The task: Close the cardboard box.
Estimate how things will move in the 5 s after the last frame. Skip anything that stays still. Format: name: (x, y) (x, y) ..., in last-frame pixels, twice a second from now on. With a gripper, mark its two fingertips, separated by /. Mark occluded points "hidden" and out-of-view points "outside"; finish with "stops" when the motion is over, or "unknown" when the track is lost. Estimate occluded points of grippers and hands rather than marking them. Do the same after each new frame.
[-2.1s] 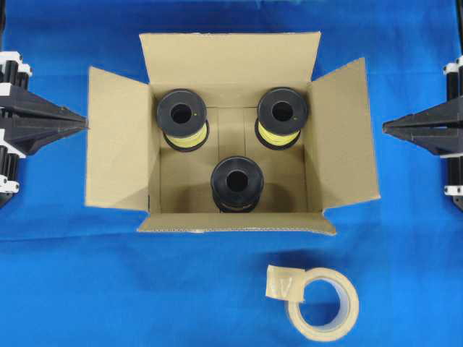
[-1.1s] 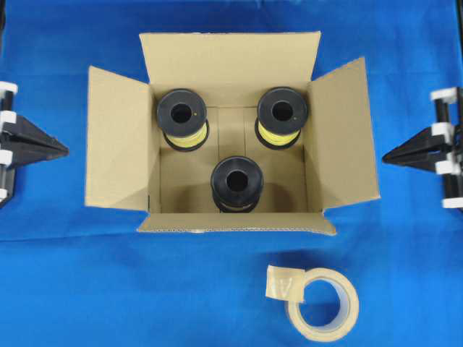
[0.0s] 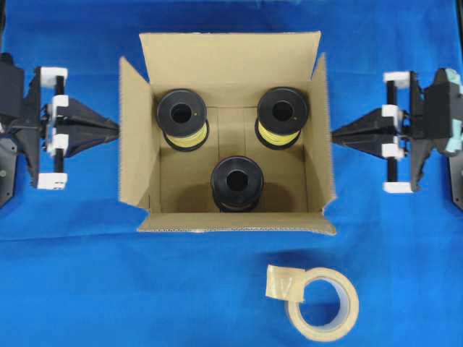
cardboard box: (229, 133) (231, 133) (233, 132) (234, 129) (234, 124) (234, 124) (234, 124) (234, 124) (234, 122) stops
robot's left gripper: (121, 133)/(121, 137) (167, 134)/(168, 137) (185, 137)/(185, 140) (228, 94)/(228, 97) (255, 77)/(256, 80) (256, 84)/(256, 87) (254, 82)/(255, 85) (252, 83)/(252, 86) stops
robot's right gripper: (331, 142)/(331, 135) (287, 144)/(288, 138) (277, 146)/(277, 141) (276, 145)/(276, 140) (276, 145)/(276, 140) (276, 146)/(277, 140) (289, 159)/(288, 152) (338, 238)/(335, 230) (338, 282)/(334, 275) (317, 211)/(315, 204) (303, 168)/(302, 162)

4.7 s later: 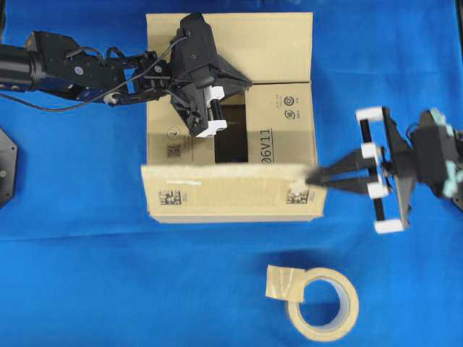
cardboard box: (232, 119) (233, 119) (233, 119) (233, 120) (233, 120) (233, 121) (233, 125) (234, 136) (234, 146) (234, 152) (234, 152)
robot's left gripper: (251, 84)/(251, 87) (250, 84)/(251, 87) (250, 82)/(251, 86) (236, 31)/(237, 35) outside outside (225, 31)/(226, 34) (211, 93)/(212, 96) (202, 125)/(202, 128) (200, 132)/(200, 135) (199, 133)/(200, 135)
robot's right gripper: (311, 183)/(310, 177) (300, 170)/(300, 165) (299, 170)/(299, 164) (299, 170)/(299, 164) (299, 170)/(299, 164) (299, 170)/(299, 164) (299, 170)/(299, 164) (298, 170)/(298, 164) (297, 166)/(297, 160) (296, 151)/(296, 145) (297, 145)/(297, 139)

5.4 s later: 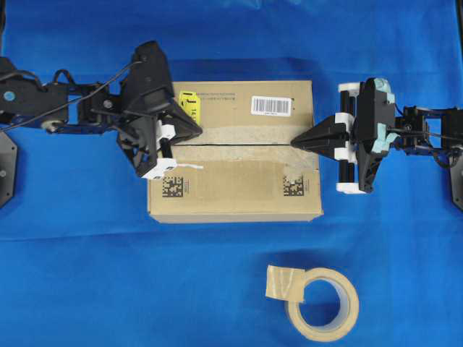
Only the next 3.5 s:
robot's left gripper: (199, 132)/(199, 135) (173, 127)/(174, 130) (164, 142)/(164, 146) (167, 145)/(168, 148) stops

